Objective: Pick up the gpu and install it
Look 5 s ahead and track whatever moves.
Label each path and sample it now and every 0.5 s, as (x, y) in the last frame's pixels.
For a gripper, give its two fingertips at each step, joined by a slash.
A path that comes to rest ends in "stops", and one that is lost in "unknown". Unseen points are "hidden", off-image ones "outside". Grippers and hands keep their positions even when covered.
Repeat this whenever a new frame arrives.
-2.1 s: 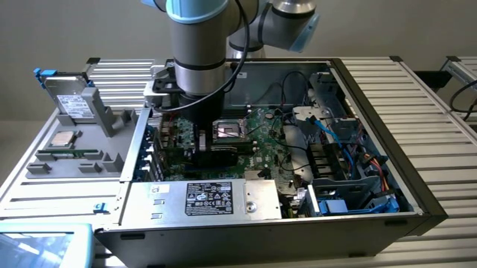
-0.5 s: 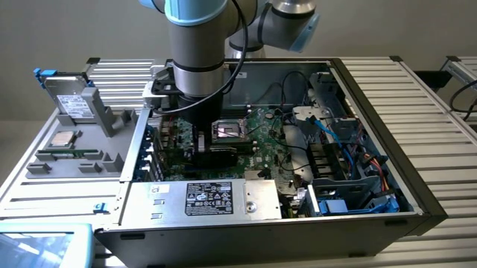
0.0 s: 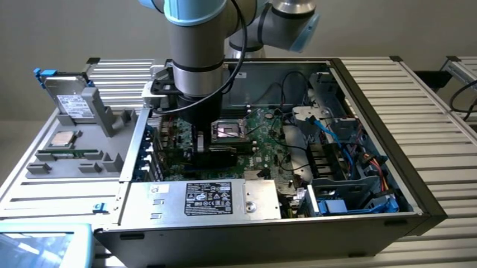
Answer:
gripper: (203, 157)/(203, 164) (203, 155)/(203, 165) (204, 151)/(204, 165) (203, 144)/(203, 158) (203, 136)/(202, 150) (202, 131)/(201, 145) (202, 131)/(201, 145) (202, 131)/(201, 145) (202, 135)/(201, 141) (199, 139)/(199, 139) (195, 140)/(195, 140)

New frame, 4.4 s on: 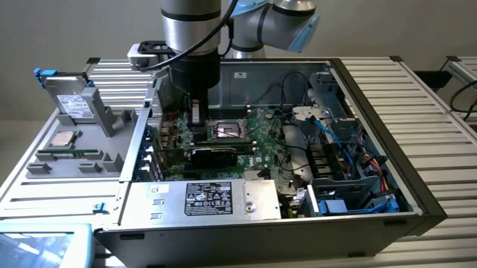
gripper: (200, 138)/(200, 140) (195, 139)/(195, 140) (196, 141)/(196, 142) (197, 144)/(197, 144) (197, 146)/(197, 147) (198, 149)/(198, 149) (198, 148)/(198, 149) (200, 144)/(200, 144) (207, 144)/(207, 145) (208, 147)/(208, 148) (208, 149)/(208, 150)

